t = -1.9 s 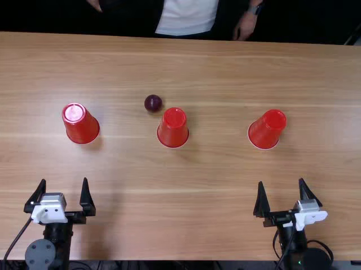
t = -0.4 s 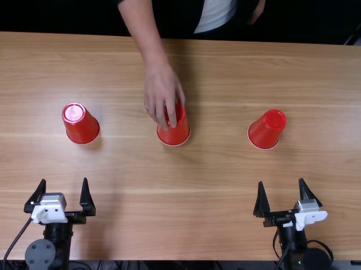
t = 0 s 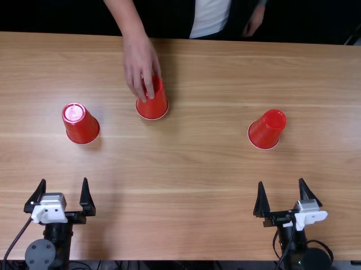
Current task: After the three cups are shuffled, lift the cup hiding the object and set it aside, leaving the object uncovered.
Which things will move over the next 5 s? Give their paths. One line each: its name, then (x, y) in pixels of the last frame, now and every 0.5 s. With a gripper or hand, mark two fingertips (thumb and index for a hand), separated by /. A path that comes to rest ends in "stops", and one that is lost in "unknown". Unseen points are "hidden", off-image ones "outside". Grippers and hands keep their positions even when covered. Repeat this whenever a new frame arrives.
red plastic cup: (151, 98) (168, 121) (173, 127) (174, 130) (231, 145) (249, 130) (250, 126) (250, 126) (226, 111) (122, 103) (84, 117)
red plastic cup: (267, 129) (267, 129) (267, 129) (267, 128) (194, 110) (170, 126) (167, 130) stops
red plastic cup: (81, 123) (81, 123) (81, 123) (81, 123) (81, 123) (81, 123) (81, 123) (80, 124) (101, 146) (217, 149) (253, 132)
hand on the left: (160, 78)/(152, 97) (176, 102)/(169, 121) (161, 75)/(148, 93) (158, 100)/(166, 115) (213, 121)/(231, 135) (232, 106)/(250, 120) (142, 88)/(144, 109) (82, 81)/(75, 107) (105, 109)/(102, 131) (203, 126)/(218, 140) (235, 114)/(254, 123)
hand on the right: (245, 33)/(247, 37) (247, 33)/(249, 36) (271, 29)/(267, 37) (265, 86)/(272, 104) (192, 89)/(200, 100) (167, 105)/(174, 115) (216, 96)/(224, 111) (248, 90)/(258, 110) (226, 79)/(231, 99) (126, 77)/(119, 92) (87, 89)/(79, 100)

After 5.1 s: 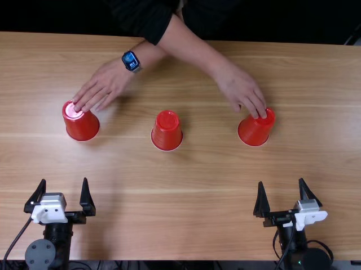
hand on the left: (237, 110)/(256, 118) (154, 19)/(149, 31) (98, 10)/(96, 12) outside outside outside (120, 16)/(115, 17) (121, 16)/(116, 17) (122, 16)/(117, 16) stops
hand on the right: (82, 93)/(74, 103) (191, 43)/(195, 49) (235, 7)/(237, 8) (250, 25)/(252, 29) (251, 31)/(253, 35) (246, 29)/(247, 34) (241, 28)/(241, 33) (240, 26)/(241, 30) (240, 24)/(241, 28) (240, 25)/(243, 30) (241, 26)/(244, 32)
robot's left gripper: (47, 179)/(86, 178) (47, 179)/(86, 178) (47, 179)/(86, 178) (41, 170)/(85, 174) (18, 163)/(66, 162) (15, 155)/(64, 154) (23, 153)/(69, 152) (30, 145)/(73, 144) (37, 118)/(77, 117) (52, 111)/(89, 112) (57, 112)/(92, 113)
robot's right gripper: (261, 181)/(300, 178) (261, 181)/(300, 178) (261, 181)/(300, 177) (275, 176)/(318, 174) (283, 171)/(328, 169) (277, 169)/(320, 167) (268, 162)/(308, 160) (264, 164)/(303, 159) (254, 171)/(291, 164) stops

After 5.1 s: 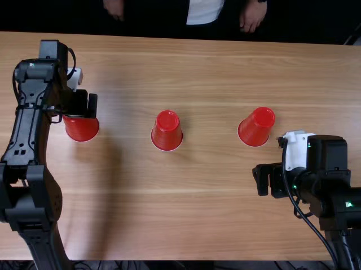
red plastic cup: (80, 121) (80, 122) (67, 117) (46, 108) (29, 128) (23, 148) (24, 156) (23, 157) (23, 157) hidden (23, 157)
robot's left gripper: (58, 113)/(92, 113) (64, 115)/(88, 115) (65, 115)/(86, 115) (42, 101)/(68, 99) (7, 128)/(32, 121) (4, 146)/(27, 138) (1, 155)/(31, 144) outside/(25, 136) (26, 145)/(70, 140) (38, 164)/(82, 163) (43, 184)/(86, 187)
robot's right gripper: (253, 170)/(291, 163) (253, 170)/(291, 163) (253, 170)/(291, 164) (253, 171)/(290, 165) (253, 173)/(290, 166) (253, 176)/(290, 169) (253, 176)/(290, 170) (254, 177)/(292, 170) (257, 179)/(296, 171) (261, 185)/(301, 179) (268, 203)/(309, 199)

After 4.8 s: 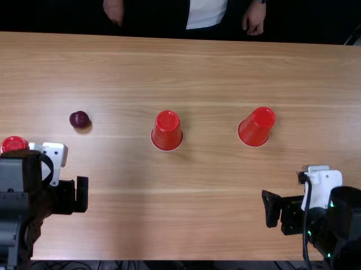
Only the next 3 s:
robot's left gripper: (42, 180)/(86, 182) (42, 197)/(84, 197) (41, 202)/(82, 202) (32, 177)/(77, 177) (45, 177)/(85, 178) stops
robot's right gripper: (263, 192)/(304, 187) (277, 217)/(320, 217) (285, 225)/(327, 232) (298, 201)/(344, 207) (278, 177)/(318, 179) (273, 179)/(311, 180) (273, 179)/(311, 180)

